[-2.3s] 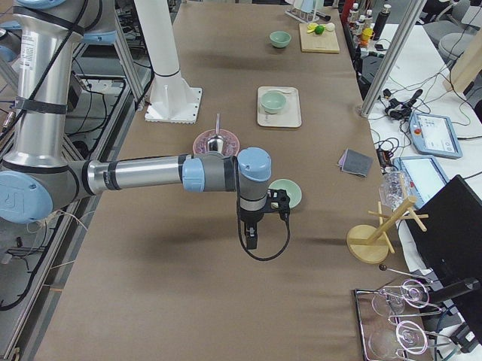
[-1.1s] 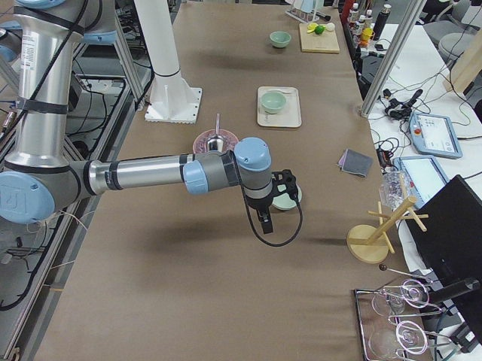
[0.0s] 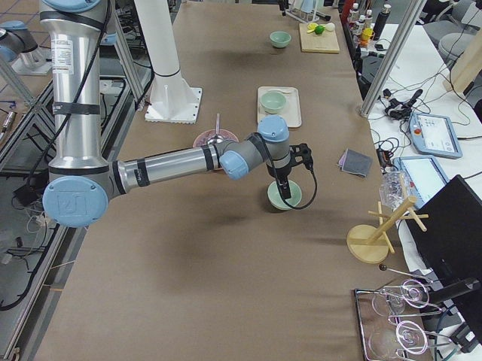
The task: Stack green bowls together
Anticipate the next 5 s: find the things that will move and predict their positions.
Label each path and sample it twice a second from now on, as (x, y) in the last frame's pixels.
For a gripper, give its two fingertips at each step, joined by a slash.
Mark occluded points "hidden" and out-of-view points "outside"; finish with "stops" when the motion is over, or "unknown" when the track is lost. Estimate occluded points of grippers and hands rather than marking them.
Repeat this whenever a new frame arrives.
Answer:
green bowl: (280, 39) (280, 39) (280, 39) (280, 39) (283, 41) (285, 42) (284, 54) (281, 71) (277, 88) (275, 94) (274, 96)
robot's left gripper: (287, 10)/(284, 17) (285, 23)/(284, 29) (283, 30)/(282, 35) (282, 34)/(281, 36) (282, 35)/(282, 35) (285, 35)/(285, 36) (284, 48)/(284, 49) (277, 71)/(278, 71) (274, 84)/(274, 85) (270, 88)/(271, 88) (271, 89)/(271, 89)

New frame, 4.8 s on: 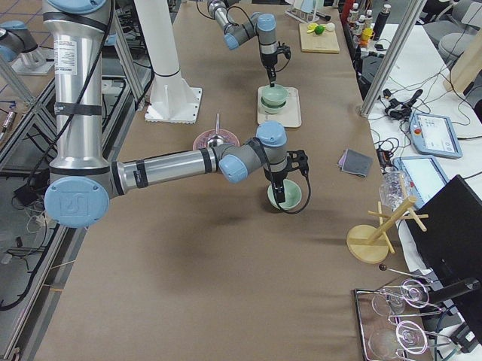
robot's left gripper: (271, 88)/(271, 89) (271, 90)/(271, 90) (269, 91)/(269, 91) (269, 92)/(269, 92) (270, 93)/(270, 93) (270, 93)/(270, 94) (270, 92)/(270, 94) (270, 77)/(271, 85) (277, 41)/(275, 49) (284, 3)/(279, 10) outside
robot's right gripper: (277, 181)/(281, 201) (277, 181)/(281, 202) (277, 181)/(281, 202) (277, 182)/(281, 202) (277, 182)/(281, 202) (277, 182)/(281, 202) (277, 182)/(281, 202) (278, 177)/(283, 198) (279, 170)/(285, 190) (277, 173)/(282, 193) (275, 182)/(279, 202)

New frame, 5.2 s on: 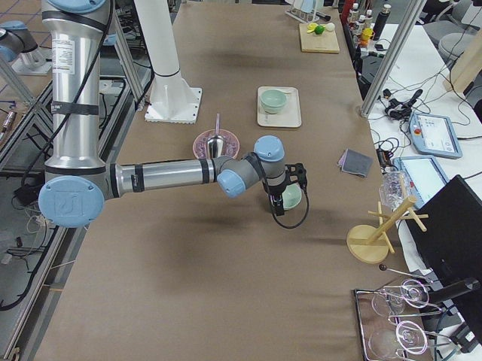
green bowl: (285, 195) (285, 195) (285, 195) (285, 195) (284, 195) (283, 195) (288, 184) (297, 166) (297, 139) (297, 111) (291, 99)
robot's right gripper: (276, 192)/(280, 213) (281, 203)/(284, 223) (287, 201)/(289, 217) (284, 205)/(286, 216) (283, 206)/(285, 216) (283, 209)/(283, 211) (284, 203)/(285, 204) (299, 178)/(300, 179) (308, 143)/(308, 144) (296, 111)/(296, 112) (281, 99)/(281, 99)

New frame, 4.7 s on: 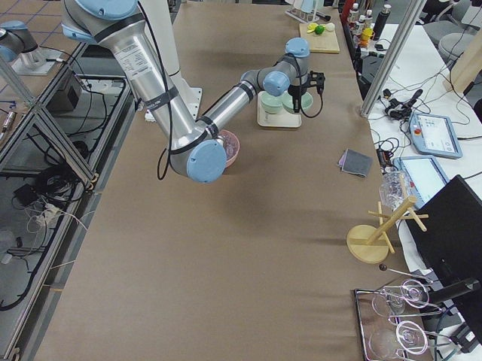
green bowl: (297, 102) (287, 98) (277, 94) (274, 94) (274, 96) stops
robot's right gripper: (291, 105)/(291, 106) (278, 97)/(278, 98) (274, 99)/(274, 100) (274, 102)/(274, 102) (274, 105)/(273, 106) (273, 105)/(273, 106) (274, 103)/(273, 108) (280, 98)/(280, 110) (294, 111)/(296, 123) (304, 143)/(309, 158) (281, 189)/(284, 208)

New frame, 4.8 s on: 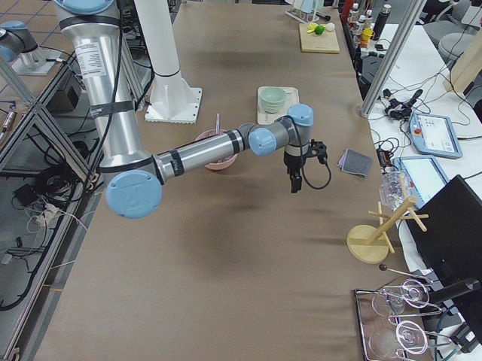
robot's right gripper: (291, 173)/(295, 191) (270, 208)/(274, 229) (251, 232)/(254, 256) (242, 228)/(244, 253) (235, 228)/(236, 253) (236, 227)/(237, 252) stops

